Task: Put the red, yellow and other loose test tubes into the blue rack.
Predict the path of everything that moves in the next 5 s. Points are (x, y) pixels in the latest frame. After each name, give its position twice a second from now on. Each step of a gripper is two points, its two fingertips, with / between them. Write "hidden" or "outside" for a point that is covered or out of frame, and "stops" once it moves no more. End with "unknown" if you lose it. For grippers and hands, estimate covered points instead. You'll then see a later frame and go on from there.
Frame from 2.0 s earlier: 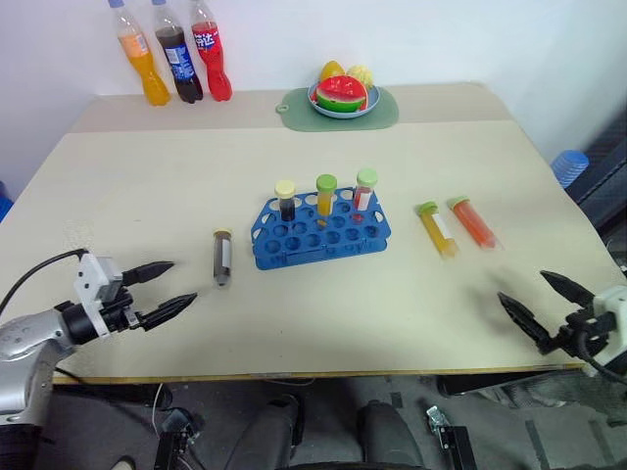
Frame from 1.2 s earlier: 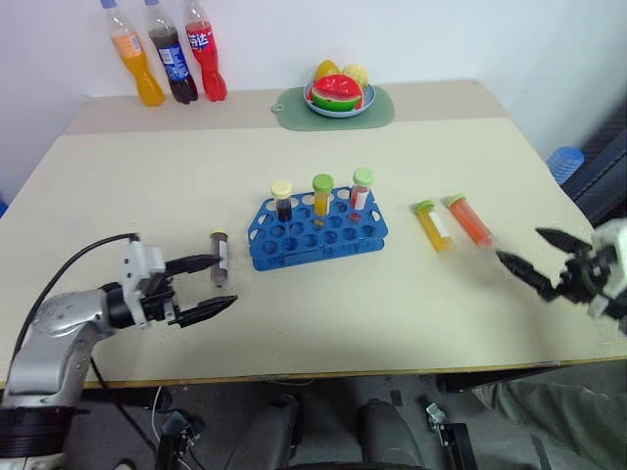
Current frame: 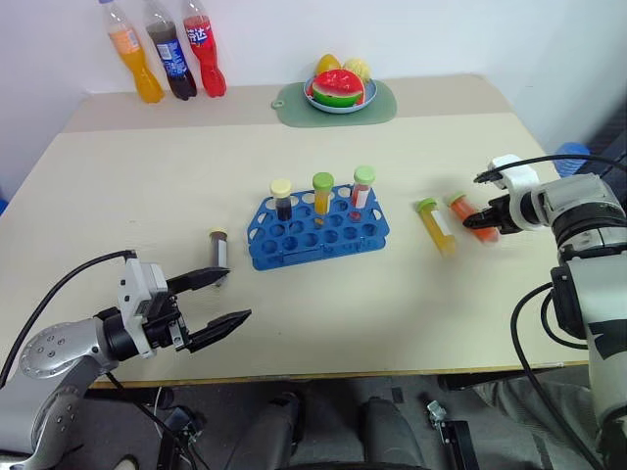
red test tube with light green cap: (474, 218) (489, 170) (413, 172) (362, 200) (361, 199) (359, 200) (363, 212) (362, 212) (365, 212) (369, 212) (362, 212)
yellow test tube with green cap: (436, 228) (436, 228) (436, 228) (436, 228) (435, 228) (431, 226) (431, 226) (431, 226) (440, 227) (426, 224) (326, 212)
left gripper: (230, 270)/(252, 311) (243, 254)/(264, 291) (260, 237)/(280, 273) (259, 241)/(279, 276) (254, 244)/(275, 281) (252, 243)/(273, 279) (258, 242)/(278, 278) (268, 252)/(286, 290) (268, 262)/(288, 300) (261, 261)/(282, 297) (244, 260)/(264, 292)
right gripper: (462, 224)/(476, 217) (474, 175)/(499, 164) (398, 175)/(424, 171) (350, 203)/(373, 198) (350, 199)/(373, 194) (350, 203)/(374, 195) (359, 228)/(396, 205) (419, 202)/(451, 189) (425, 219)/(438, 214) (407, 222)/(425, 209) (308, 207)/(335, 193)

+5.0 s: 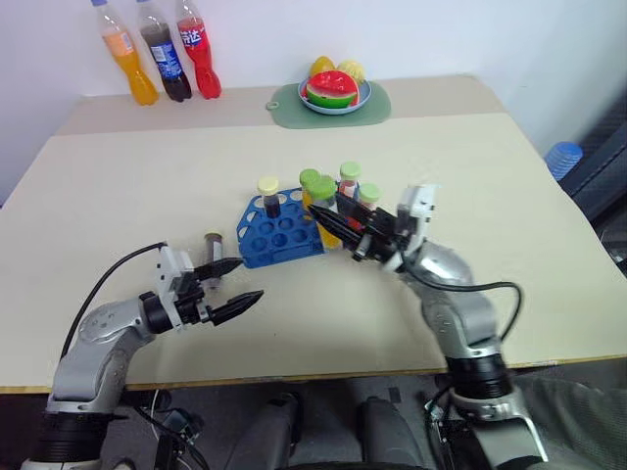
red test tube with light green cap: (362, 212) (358, 211) (346, 212) (353, 214) (358, 215) (364, 215) (369, 215) stops
yellow test tube with green cap: (326, 212) (317, 202) (311, 204) (310, 220) (317, 226) (323, 225) (327, 224) stops
dark test tube with cream cap: (212, 260) (212, 260) (212, 260) (212, 260) (213, 260) (219, 256) (220, 256) (216, 249) (239, 224) (281, 209) (295, 220)
left gripper: (244, 260)/(264, 292) (234, 258)/(255, 290) (232, 261)/(255, 292) (225, 260)/(250, 285) (212, 255)/(236, 269) (215, 247)/(213, 253) (227, 249)/(216, 244) (231, 241)/(214, 238) (244, 216)/(239, 217) (271, 198)/(294, 206) (285, 211)/(306, 218)
right gripper: (308, 207)/(335, 193) (303, 190)/(328, 185) (297, 194)/(320, 187) (298, 222)/(321, 206) (318, 255)/(341, 219) (358, 304)/(370, 257) (374, 313)/(382, 261) (367, 293)/(380, 244) (362, 275)/(384, 235) (370, 272)/(396, 235) (377, 270)/(403, 234)

